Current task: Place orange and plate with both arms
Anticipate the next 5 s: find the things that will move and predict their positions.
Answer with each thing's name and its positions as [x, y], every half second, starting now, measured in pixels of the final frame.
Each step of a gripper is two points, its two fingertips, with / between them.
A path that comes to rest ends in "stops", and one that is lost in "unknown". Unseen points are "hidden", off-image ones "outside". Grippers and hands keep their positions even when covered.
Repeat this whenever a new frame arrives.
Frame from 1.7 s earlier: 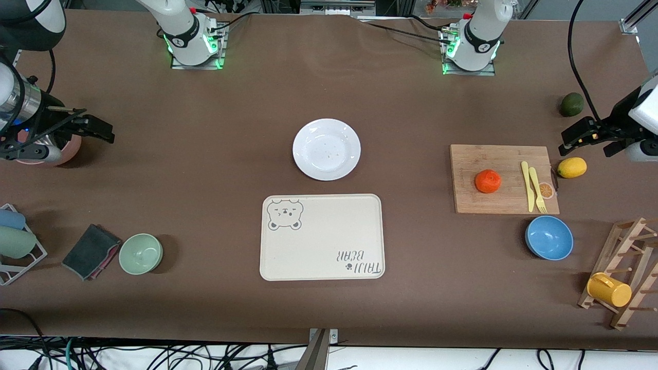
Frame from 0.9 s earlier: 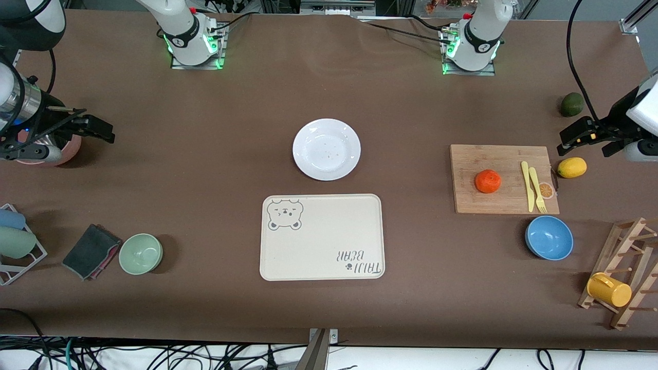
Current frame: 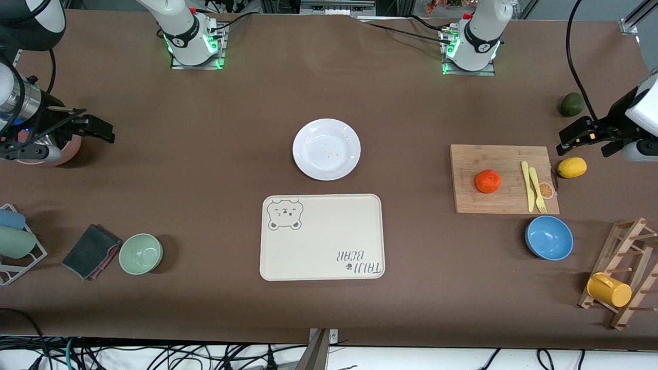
robot's left gripper: [560, 151]/[601, 153] [560, 151]/[601, 153] [560, 151]/[601, 153] [560, 151]/[601, 153] [560, 152]/[601, 153] [558, 153]/[599, 154] [550, 161]/[590, 162] [546, 169]/[584, 169] [543, 171]/[579, 170] [518, 174]/[550, 172] [493, 176]/[522, 172]

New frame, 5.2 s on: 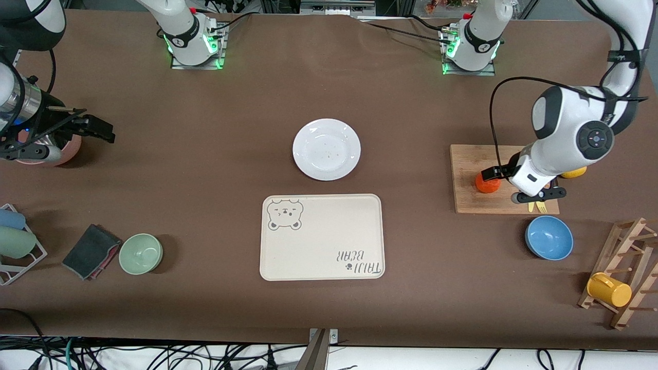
orange: [488, 181] [488, 181] [486, 181] [477, 178] [447, 169] [432, 164] hidden [334, 142] [330, 143] stops
robot's left gripper: [485, 178]/[513, 174] [477, 183]/[504, 179] [475, 185]/[501, 181] [479, 185]/[498, 182] [454, 179]/[475, 178] [392, 149]/[414, 148] [342, 144]/[363, 144] [322, 145]/[342, 144] [321, 146]/[340, 143] [326, 155]/[352, 150] [406, 185]/[435, 178]

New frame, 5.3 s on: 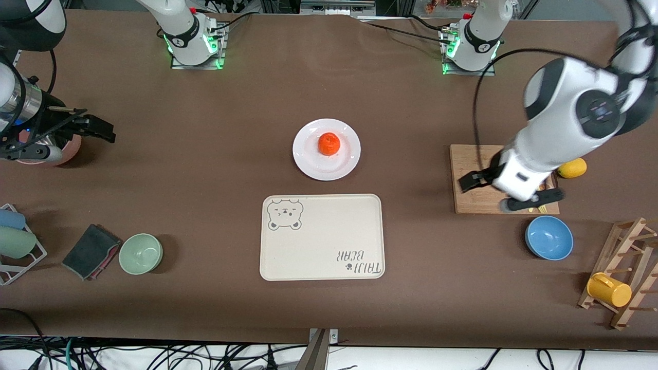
orange: [328, 144] [328, 144] [328, 144] [328, 144] [328, 144] [328, 144] [328, 144] [328, 144] [331, 145] [337, 147] [323, 180]
white plate: [327, 149] [327, 149] [327, 149] [327, 149] [327, 149] [327, 149] [327, 149] [327, 149] [330, 151] [335, 153] [319, 186]
robot's left gripper: [461, 188]/[492, 181] [507, 171]/[544, 162] [516, 167]/[555, 158] [537, 164]/[577, 156] [536, 163]/[576, 156] [543, 144]/[581, 137] [519, 139]/[557, 131] [521, 145]/[559, 136] [541, 154]/[576, 143] stops
robot's right gripper: [74, 136]/[112, 139] [74, 136]/[112, 139] [74, 136]/[112, 139] [86, 138]/[122, 140] [165, 147]/[193, 145] [235, 154]/[256, 153] [269, 145]/[288, 142] [281, 148]/[298, 145] [298, 151]/[308, 148] [304, 154]/[306, 153] [290, 180]/[291, 180]

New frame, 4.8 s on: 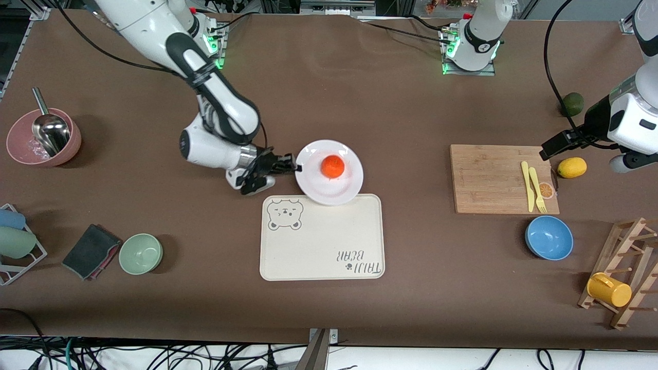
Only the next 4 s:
orange: [332, 166] [311, 205] [309, 242] [322, 249] [319, 249] stops
white plate: [329, 172] [307, 211] [303, 247] [317, 254] [314, 254] stops
robot's left gripper: [543, 156]/[578, 145] [541, 158]/[576, 147] [543, 161]/[578, 149] [540, 161]/[575, 150] [539, 166]/[572, 156] [545, 166]/[578, 157] [549, 168]/[581, 158] [550, 170]/[581, 159] [561, 166]/[591, 155]
robot's right gripper: [299, 169]/[300, 168] [269, 204]/[270, 204] [273, 238]/[273, 238] [286, 243]/[288, 243] [260, 244]/[275, 240] [225, 233]/[247, 223] [176, 206]/[204, 196] [136, 182]/[169, 174] [79, 129]/[115, 127]

